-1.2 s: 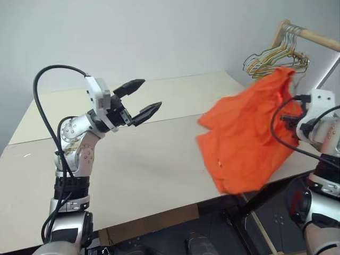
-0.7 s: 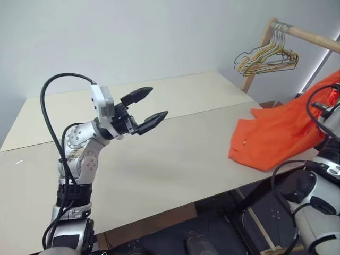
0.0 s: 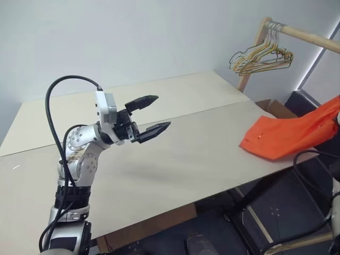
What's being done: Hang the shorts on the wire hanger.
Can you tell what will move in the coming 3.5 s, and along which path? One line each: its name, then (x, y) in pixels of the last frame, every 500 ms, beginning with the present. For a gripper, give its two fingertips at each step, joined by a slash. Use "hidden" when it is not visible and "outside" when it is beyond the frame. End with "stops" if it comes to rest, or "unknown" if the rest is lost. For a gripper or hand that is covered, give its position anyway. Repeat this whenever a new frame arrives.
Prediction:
orange shorts: (295, 132) (298, 131) (297, 135) (297, 140) (295, 139) (293, 139) (307, 155) (327, 168)
left gripper: (159, 97)/(171, 122) (161, 98)/(173, 124) (162, 99)/(173, 126) (164, 101)/(174, 128) (162, 101)/(173, 127) (153, 102)/(165, 126) (134, 111)/(151, 132) (126, 128)/(143, 146)
right gripper: outside outside outside outside outside (316, 72)/(301, 88) (259, 79)/(242, 95) (217, 120)/(207, 139)

